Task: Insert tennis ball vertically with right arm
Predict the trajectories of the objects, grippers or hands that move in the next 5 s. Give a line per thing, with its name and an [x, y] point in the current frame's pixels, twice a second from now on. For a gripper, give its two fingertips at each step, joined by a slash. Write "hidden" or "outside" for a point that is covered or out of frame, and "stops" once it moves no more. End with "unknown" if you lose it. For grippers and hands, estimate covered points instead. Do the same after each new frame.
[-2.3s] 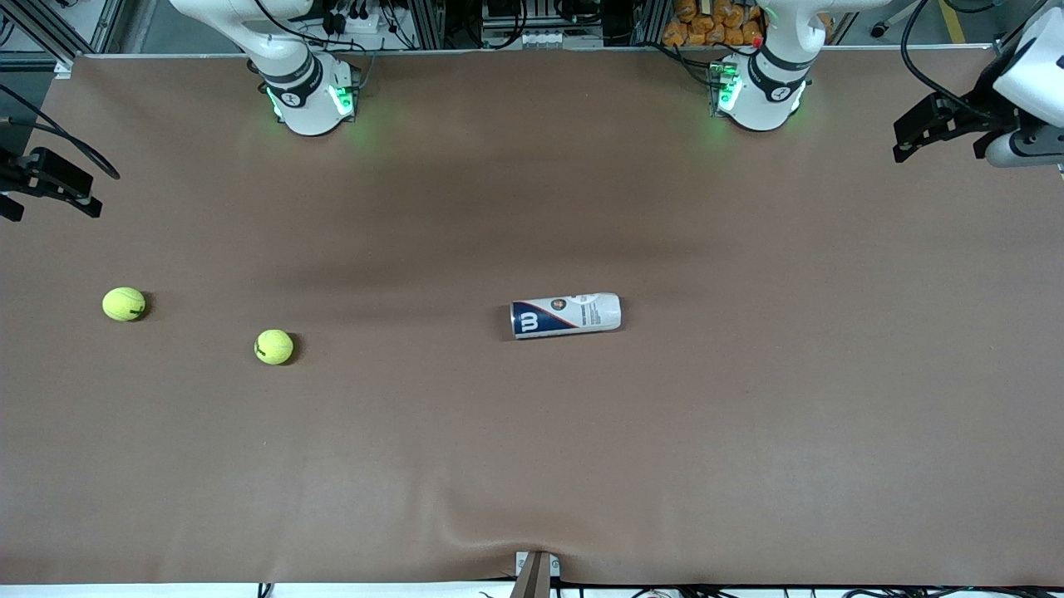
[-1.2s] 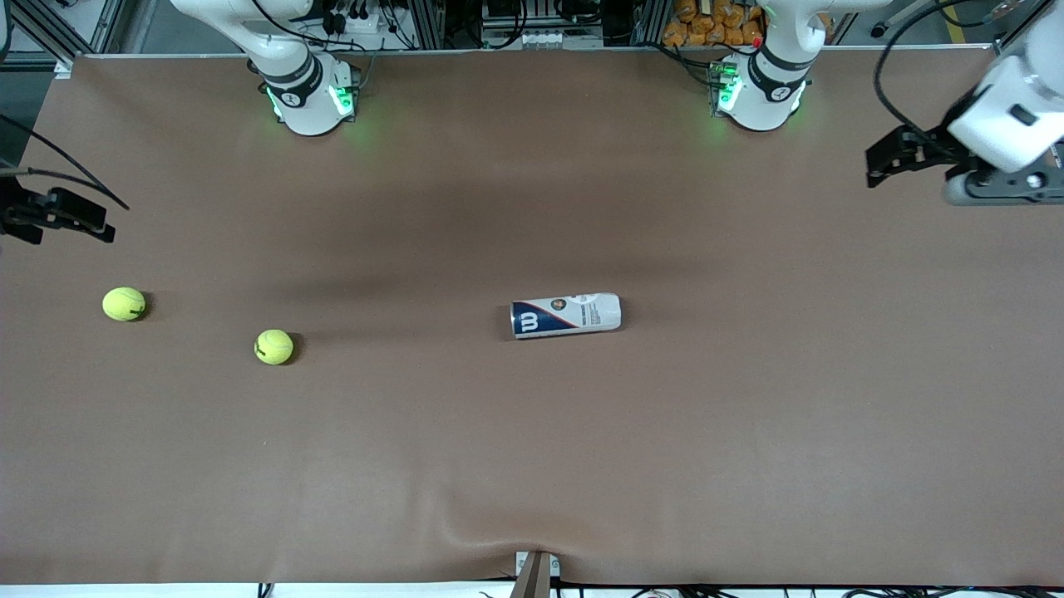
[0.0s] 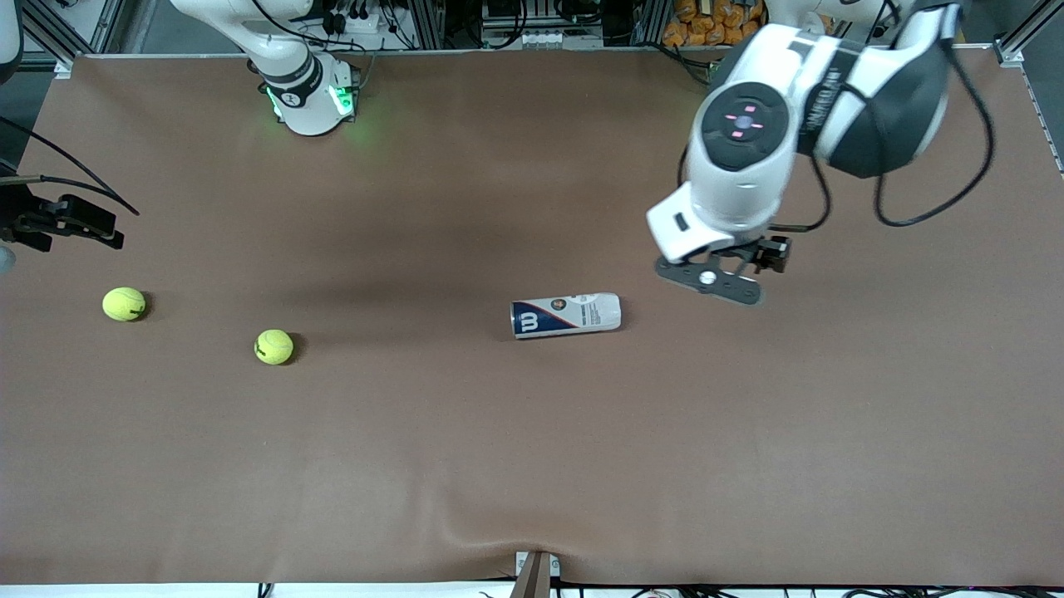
robot's left gripper: [694, 247]/[756, 265] [613, 239]/[661, 264] [575, 246]/[615, 273] [555, 256]/[586, 285] [566, 263]/[588, 298] [574, 262]/[592, 299] [585, 260]/[598, 298] [587, 271]/[595, 310] [593, 279]/[601, 319] [587, 285]/[592, 325] [591, 291]/[596, 330]
robot's right gripper: [53, 245]/[120, 242] [62, 251]/[127, 248] [85, 265]/[148, 261] [96, 277]/[158, 274] [149, 315]/[205, 314] [187, 345]/[238, 343] [215, 351]/[262, 350] [237, 353]/[280, 354] [251, 353]/[292, 355] [256, 352]/[297, 353] [262, 352]/[291, 352]

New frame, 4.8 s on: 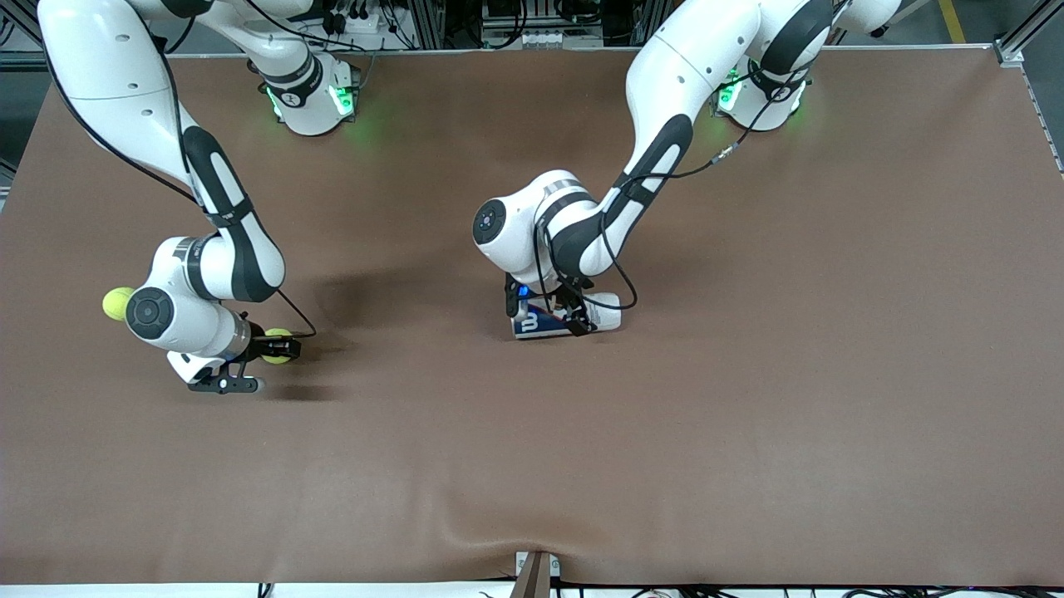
yellow tennis ball: [278, 346] [235, 341] [193, 337] [151, 331] [109, 311] stops
white and blue tennis ball can: [565, 316] [565, 316] [565, 317] [565, 317] [562, 319] [562, 319] [545, 327] [522, 337] [500, 347] [466, 358] [446, 350]
robot's left gripper: [588, 289]/[592, 328] [600, 297]/[605, 336] [603, 299]/[609, 338] [604, 300]/[609, 337] [603, 303]/[607, 337] [601, 302]/[606, 338] [601, 305]/[605, 337] [585, 312]/[590, 345] [538, 339]/[551, 371] [483, 350]/[509, 379] [450, 344]/[478, 371]
robot's right gripper: [264, 353]/[293, 353] [248, 348]/[278, 349] [195, 344]/[229, 345] [138, 339]/[176, 344] [91, 317]/[133, 323] stops

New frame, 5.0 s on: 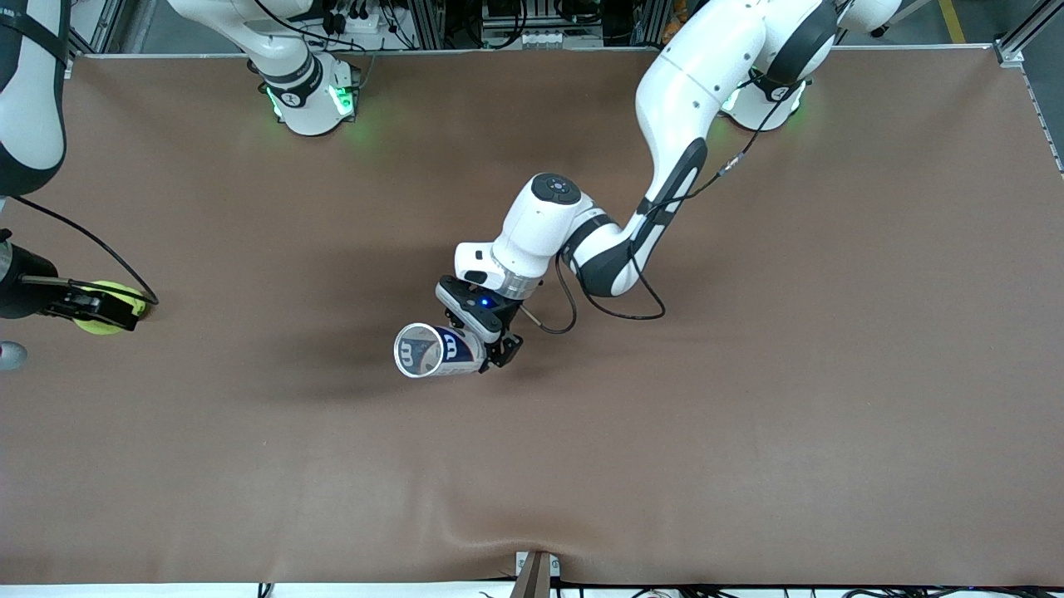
yellow tennis ball: [103, 307] [103, 307] [103, 307] [104, 307] [126, 309] [173, 308] [246, 303] [331, 299] [406, 311] [443, 325] [453, 333]
white and blue tennis ball can: [446, 350] [455, 347] [466, 347] [477, 353] stops
robot's left gripper: [450, 344]/[478, 371] [449, 347]/[476, 375] [456, 349]/[482, 377] [471, 359]/[495, 386] stops
robot's right gripper: [90, 318]/[132, 324] [90, 318]/[133, 324] [90, 318]/[133, 324] [92, 318]/[134, 324] [107, 318]/[149, 325] [156, 315]/[195, 326] [229, 305]/[266, 321] [315, 299]/[348, 320] [393, 307]/[421, 331] [432, 320]/[458, 345] [448, 321]/[474, 345]

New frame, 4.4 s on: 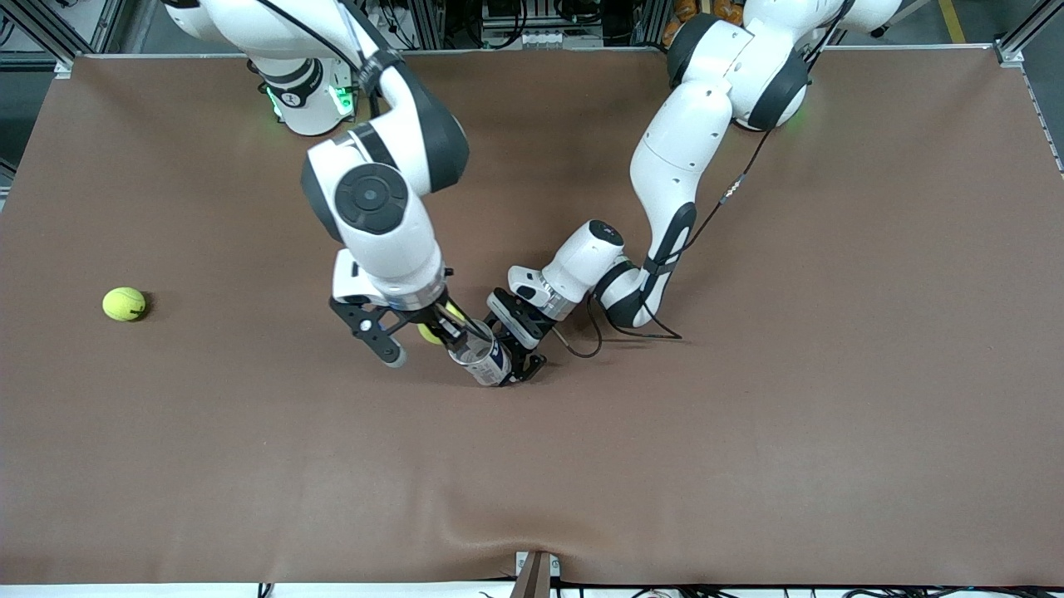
yellow tennis ball: [441, 324] [451, 332] [462, 340] stops
robot's right gripper: [422, 318]/[449, 342] [448, 320]/[474, 344] [449, 325]/[476, 351] [443, 320]/[479, 356] [417, 307]/[458, 340] [304, 280]/[355, 311] [140, 278]/[199, 297] [21, 300]/[84, 311] [37, 335]/[97, 338] [26, 323]/[82, 317] [57, 323]/[108, 319]

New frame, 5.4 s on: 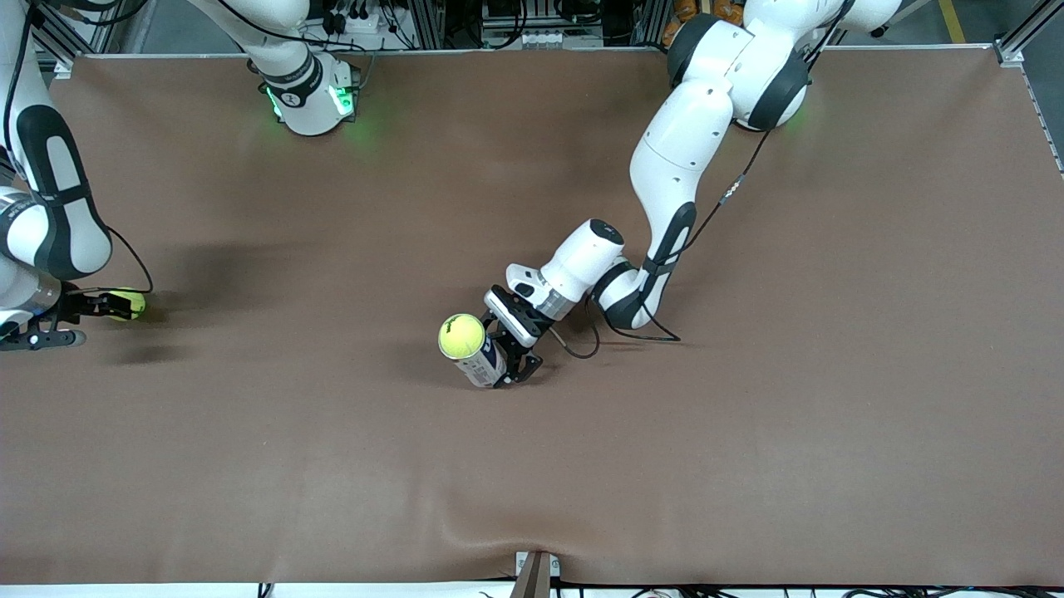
yellow tennis ball: [125, 304] [118, 303] [113, 302] [113, 302] [116, 303] [106, 303] [99, 291] [181, 280] [289, 289] [392, 304] [424, 312]
robot's right gripper: [77, 318]/[125, 314] [86, 309]/[132, 305] [82, 307]/[127, 311] [85, 307]/[129, 311] [97, 307]/[128, 310] [91, 312]/[122, 313] [71, 298]/[109, 301] [149, 283]/[191, 291] [266, 278]/[301, 294] [376, 302]/[402, 327] [412, 308]/[435, 335]

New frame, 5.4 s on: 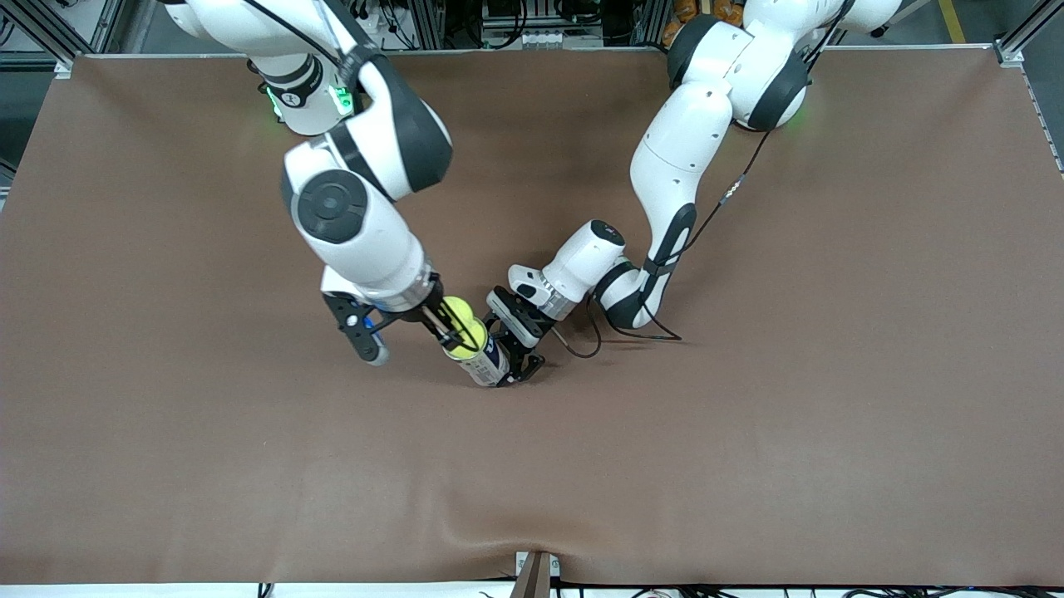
yellow tennis ball: [452, 319] [465, 331] [478, 344] [489, 354] stops
robot's left gripper: [473, 359]/[496, 387] [474, 359]/[497, 387] [475, 359]/[500, 388] [480, 361]/[508, 394] [485, 357]/[515, 389] [499, 337]/[530, 368] [524, 329]/[562, 354] [594, 312]/[644, 327] [694, 313]/[756, 312] [815, 298]/[881, 286] [886, 233]/[955, 227]
robot's right gripper: [433, 311]/[454, 339] [450, 321]/[470, 348] [444, 316]/[472, 357] [433, 316]/[462, 357] [352, 308]/[389, 349] [195, 284]/[242, 320] [34, 273]/[90, 300] [34, 275]/[92, 298] [22, 243]/[81, 262] [39, 185]/[100, 201] [47, 199]/[115, 210]

